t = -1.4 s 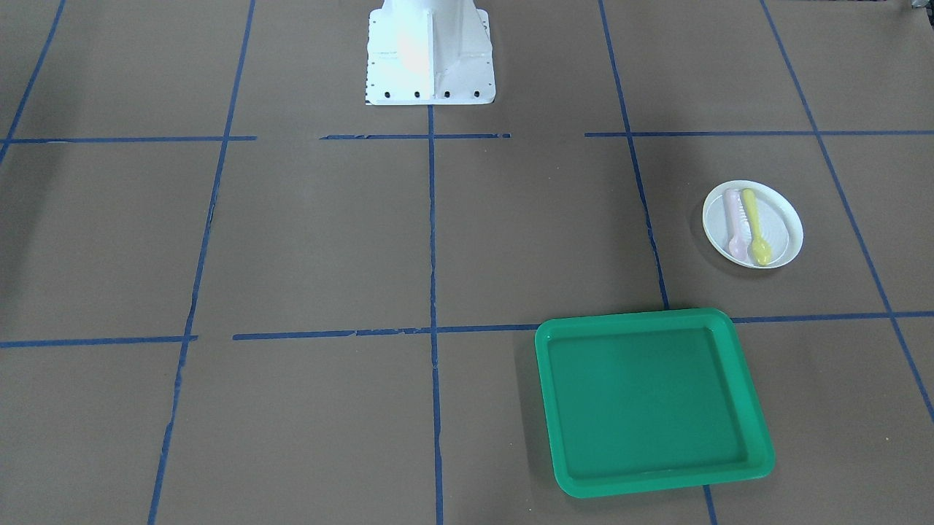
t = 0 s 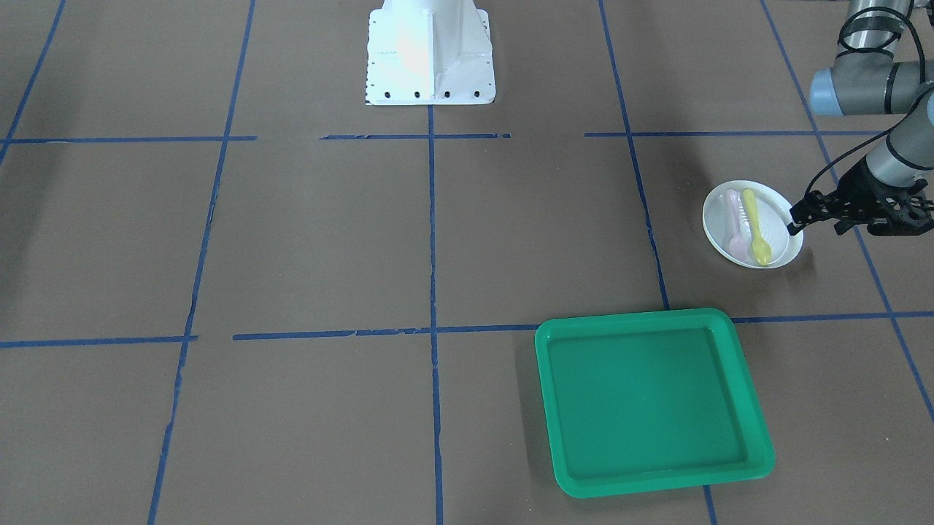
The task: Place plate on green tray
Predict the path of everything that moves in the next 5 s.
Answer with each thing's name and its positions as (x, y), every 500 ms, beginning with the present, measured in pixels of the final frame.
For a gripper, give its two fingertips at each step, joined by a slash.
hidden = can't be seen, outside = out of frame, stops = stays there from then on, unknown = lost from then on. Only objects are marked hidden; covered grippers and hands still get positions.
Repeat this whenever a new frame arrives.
white plate: (753, 225) (753, 225) (754, 225) (755, 226) (758, 214) (761, 192) (758, 191) (735, 265) (712, 339) (689, 368) (667, 391)
yellow spoon: (756, 227) (756, 228) (757, 228) (758, 229) (761, 218) (765, 197) (763, 196) (742, 268) (722, 339) (696, 368) (671, 392)
pink spoon: (736, 226) (736, 226) (737, 227) (738, 227) (740, 216) (743, 194) (741, 193) (717, 271) (694, 349) (674, 380) (654, 405)
robot's left gripper: (829, 232)/(785, 231) (813, 232)/(779, 231) (807, 233)/(781, 232) (802, 232)/(786, 231) (796, 221)/(795, 221) (801, 194)/(800, 193) (813, 192)/(812, 192) (799, 257)/(798, 257) (761, 325)/(760, 325) (714, 358)/(714, 359) (699, 371)/(698, 372)

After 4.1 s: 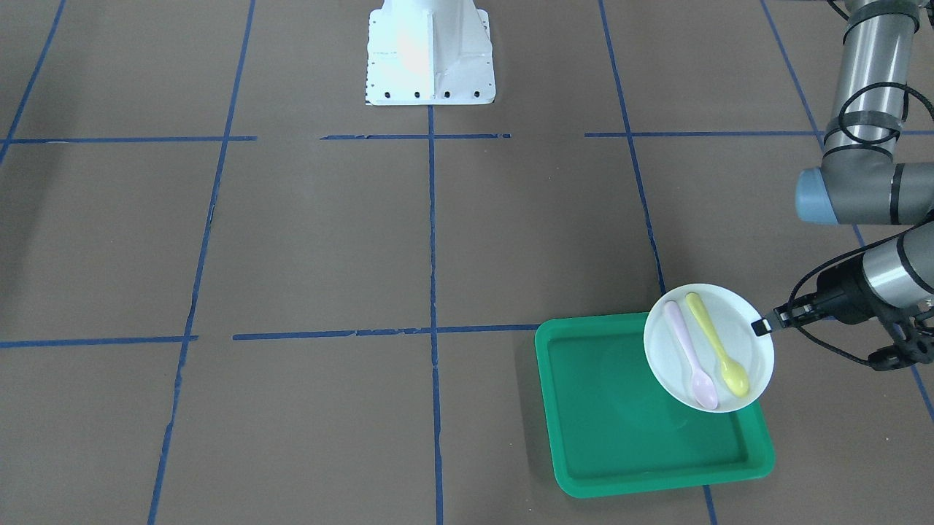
white plate: (709, 347) (687, 370) (664, 393) (651, 407) stops
yellow spoon: (719, 347) (694, 371) (668, 394) (652, 408) stops
pink spoon: (692, 357) (672, 382) (651, 408) (639, 423) stops
robot's left gripper: (757, 330)/(756, 330) (711, 360)/(710, 361) (698, 371)/(697, 372) (696, 362)/(681, 374) (719, 346)/(683, 361) (793, 311)/(737, 312) (928, 291)/(854, 278) outside outside outside outside

